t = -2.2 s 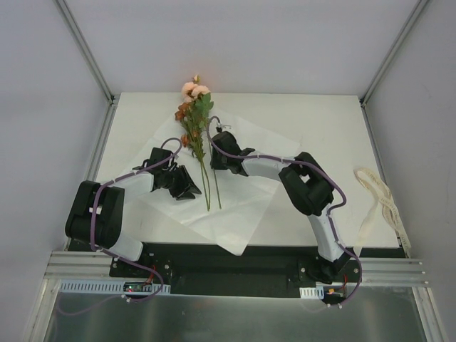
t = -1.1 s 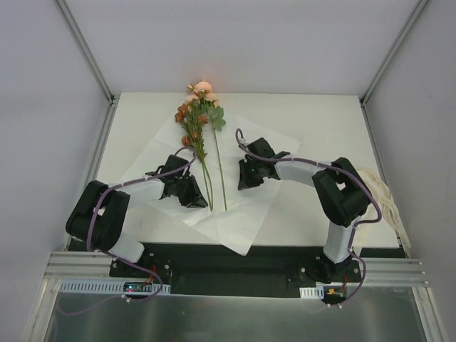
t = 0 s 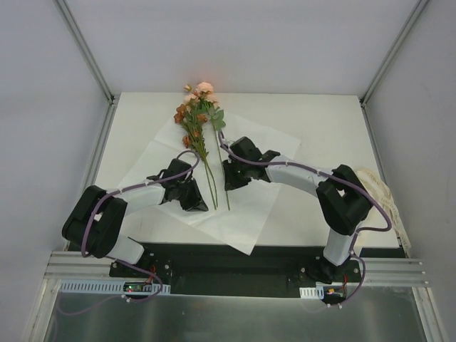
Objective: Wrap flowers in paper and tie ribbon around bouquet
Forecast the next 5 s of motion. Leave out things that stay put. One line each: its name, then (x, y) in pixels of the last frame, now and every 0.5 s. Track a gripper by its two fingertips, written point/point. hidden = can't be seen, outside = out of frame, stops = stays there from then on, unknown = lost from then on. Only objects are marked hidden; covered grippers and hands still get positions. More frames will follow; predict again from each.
white wrapping paper: (214, 173) (214, 173) (214, 173) (214, 173) (214, 173) (214, 173) (214, 173) (213, 173) (213, 172) (211, 166) (210, 163)
robot's left gripper: (207, 209)/(208, 208) (203, 209)/(204, 209) (203, 209)/(203, 209) (202, 209)/(204, 209) (219, 215)/(224, 213) (220, 221)/(223, 220) (222, 221)/(225, 220) (222, 222)/(224, 221) (221, 223)/(224, 222) (216, 202)/(222, 201) (203, 206)/(211, 204)
robot's right gripper: (226, 189)/(228, 188) (208, 203)/(208, 203) (212, 201)/(212, 201) (217, 201)/(218, 201) (250, 237)/(266, 238) (239, 242)/(252, 246) (238, 248)/(253, 252) (241, 237)/(247, 239) (247, 232)/(251, 234) (239, 207)/(239, 207) (224, 180)/(224, 180)

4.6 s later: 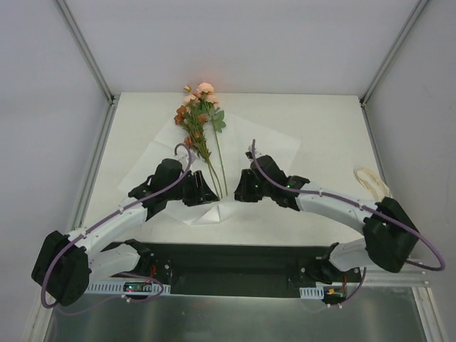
robot's left gripper: (212, 200)/(218, 198) (202, 207)/(211, 205) (206, 212)/(218, 209) (211, 213)/(222, 210) (211, 210)/(221, 207) (209, 210)/(218, 206) (208, 207)/(214, 204) (208, 210)/(214, 207) (207, 211)/(212, 209) (208, 211)/(209, 211) (209, 212)/(210, 211)
robot's right gripper: (232, 198)/(232, 198) (225, 178)/(225, 178) (218, 178)/(227, 177) (221, 172)/(236, 173) (239, 165)/(258, 163) (251, 203)/(256, 202) (224, 193)/(226, 192) (224, 191)/(225, 191) (228, 188)/(230, 188) (240, 193)/(241, 193) (259, 188)/(259, 188)

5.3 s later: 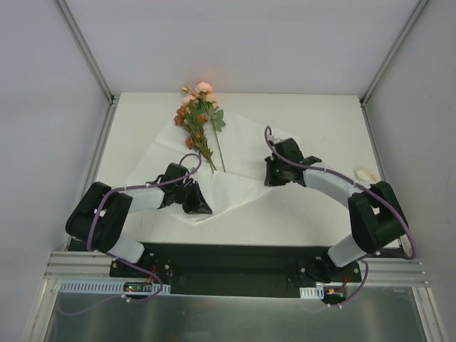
robot's left gripper: (209, 212)/(210, 212) (209, 212)/(210, 212) (205, 212)/(209, 210) (196, 226)/(199, 217) (194, 226)/(196, 217) (194, 227)/(196, 216) (192, 221)/(193, 218) (191, 213)/(191, 212) (209, 198)/(209, 197) (204, 203)/(205, 203) (181, 220)/(196, 203)
robot's right gripper: (265, 184)/(265, 184) (216, 206)/(216, 206) (215, 207)/(215, 207) stops

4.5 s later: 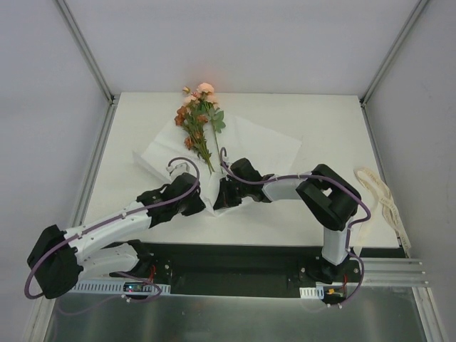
white wrapping paper: (217, 157) (212, 162) (211, 162) (211, 162) (213, 160) (220, 157) (225, 155) (230, 153) (237, 149) stops
robot's left gripper: (202, 205)/(204, 204) (181, 221)/(195, 202) (182, 233)/(186, 214) (185, 223)/(185, 221) (191, 203)/(192, 202) (211, 195)/(211, 195) (219, 189)/(219, 189) (231, 188)/(232, 188) (246, 186)/(247, 186) (246, 186)/(247, 186) (249, 187)/(250, 187)
robot's right gripper: (214, 208)/(214, 208) (214, 209)/(214, 209) (214, 209)/(214, 209) (214, 209)/(214, 209) (213, 209)/(213, 209) (214, 209)/(214, 209) (224, 202)/(224, 202) (245, 200)/(245, 200) (243, 198)/(243, 198) (249, 197)/(249, 197) (246, 195)/(252, 196)

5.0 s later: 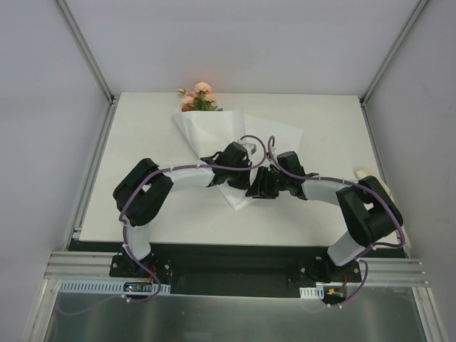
robot's left gripper: (250, 187)/(250, 187) (251, 187)/(251, 188) (229, 175)/(239, 176) (220, 162)/(221, 162) (215, 166)/(215, 165) (215, 165)/(216, 164) (198, 152)/(198, 151) (186, 139)/(186, 138) (178, 127)/(178, 127) (171, 119)/(172, 118) (213, 170)/(213, 170)
robot's right gripper: (246, 195)/(252, 196) (249, 193)/(249, 193) (251, 193)/(251, 193) (251, 193)/(251, 193) (238, 179)/(249, 178) (233, 196)/(233, 196) (232, 197)/(232, 197) (231, 196)/(231, 196) (231, 195)/(231, 195) (229, 189)/(229, 189) (228, 191)/(228, 191)

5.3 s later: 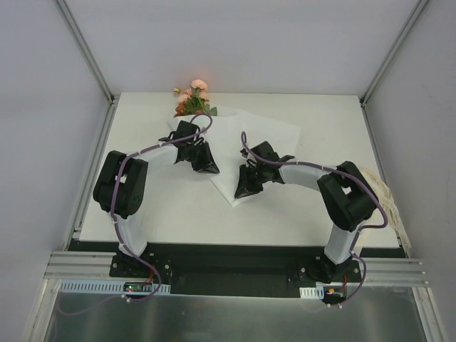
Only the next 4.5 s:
white wrapping paper: (235, 148) (235, 148) (233, 151) (231, 153) (231, 154) (231, 154) (225, 154) (215, 155) stops
robot's left gripper: (218, 171)/(220, 171) (250, 164)/(251, 164) (247, 177)/(247, 177) (243, 180)/(246, 180) (242, 179)/(242, 179) (244, 191)/(244, 191) (242, 193)/(243, 193) (243, 193)/(244, 192) (242, 193)/(243, 193) (231, 189)/(232, 189)
robot's right gripper: (235, 196)/(237, 196) (265, 178)/(275, 181) (276, 182)/(286, 189) (270, 183)/(278, 189) (271, 187)/(276, 191) (273, 187)/(275, 188) (268, 184)/(268, 184) (250, 181)/(250, 181) stops

